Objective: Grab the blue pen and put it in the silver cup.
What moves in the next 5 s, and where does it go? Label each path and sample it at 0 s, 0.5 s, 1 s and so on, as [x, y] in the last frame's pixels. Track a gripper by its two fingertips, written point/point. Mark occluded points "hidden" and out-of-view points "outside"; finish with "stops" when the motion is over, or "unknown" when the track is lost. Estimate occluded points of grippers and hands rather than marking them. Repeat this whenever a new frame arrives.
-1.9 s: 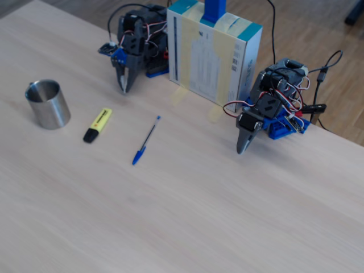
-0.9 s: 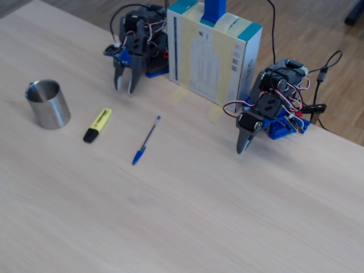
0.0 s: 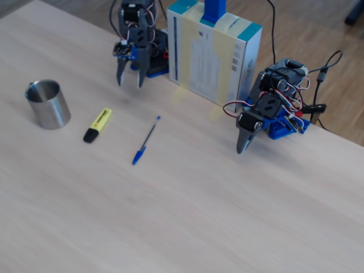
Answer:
gripper: [137, 92]/[126, 90] [151, 102]/[139, 102] [160, 114]/[147, 115] [152, 123]/[141, 123] [145, 132]/[133, 131] [145, 141]/[134, 139] [150, 142]/[138, 140] [156, 144]/[144, 143] [156, 145]/[145, 144] [153, 144]/[152, 144] [153, 144]/[152, 144]

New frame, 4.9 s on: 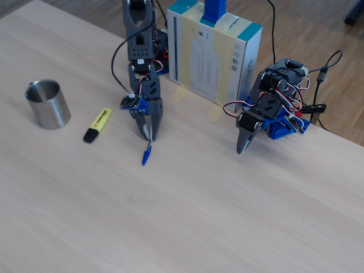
blue ballpoint pen: [151, 140] [148, 126] [144, 111] [140, 96] [109, 63] [63, 48] [28, 46] [16, 65] [14, 82] [13, 86] [17, 85]
gripper: [153, 144]/[152, 144] [153, 138]/[152, 138] [151, 126]/[150, 126] [141, 95]/[140, 95] [109, 60]/[108, 60] [51, 46]/[50, 46] [24, 41]/[23, 41] [11, 64]/[10, 63] [8, 81]/[8, 80] [9, 83]/[8, 83] [12, 80]/[11, 80]

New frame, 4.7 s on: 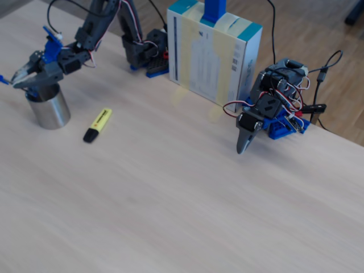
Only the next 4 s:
blue ballpoint pen: [13, 85] [20, 85] [28, 85] [33, 87] [35, 93] [36, 98] stops
gripper: [7, 82]/[7, 82] [17, 78]/[17, 78] [24, 80]/[23, 79] [29, 83]/[28, 83] [31, 86]/[22, 79] [37, 75]/[25, 68] [66, 67]/[49, 62] [91, 91]/[75, 86] [114, 93]/[104, 86]

